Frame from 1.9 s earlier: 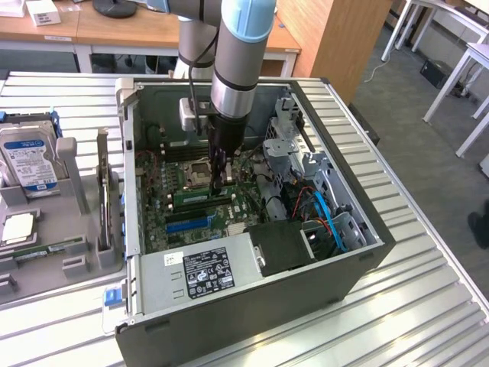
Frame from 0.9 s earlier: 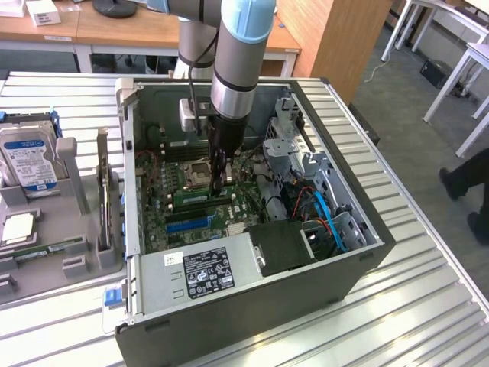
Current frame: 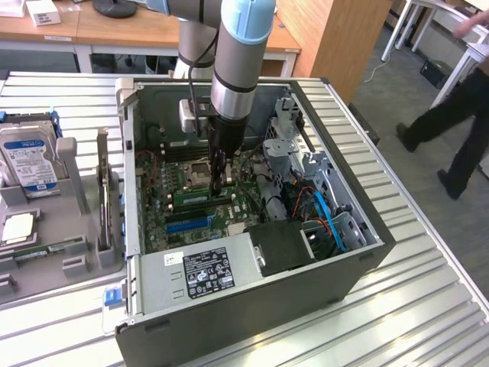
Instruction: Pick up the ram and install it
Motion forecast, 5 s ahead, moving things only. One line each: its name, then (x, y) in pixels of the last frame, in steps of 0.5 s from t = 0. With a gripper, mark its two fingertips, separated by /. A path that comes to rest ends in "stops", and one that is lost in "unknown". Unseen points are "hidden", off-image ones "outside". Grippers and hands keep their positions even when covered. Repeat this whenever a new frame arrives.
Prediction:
black robot gripper: (215, 196)/(215, 192) (215, 196)/(215, 192) (215, 196)/(215, 193) (215, 196)/(215, 193) (215, 196)/(215, 192) (215, 194)/(215, 190) (216, 188)/(215, 184) (217, 183)/(216, 178) (217, 181)/(217, 176) (218, 179)/(217, 174) (218, 177)/(218, 172)

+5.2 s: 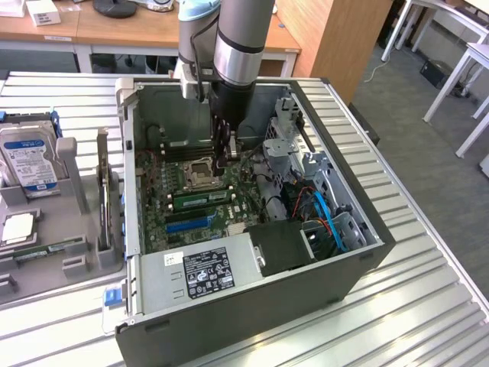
black robot gripper: (219, 176)/(218, 171) (219, 176)/(218, 171) (219, 176)/(218, 171) (220, 175)/(220, 171) (222, 175)/(221, 170) (224, 174)/(224, 169) (228, 173)/(227, 169) (231, 173)/(231, 168) (231, 174)/(230, 169) (230, 175)/(230, 171) (230, 177)/(229, 173)

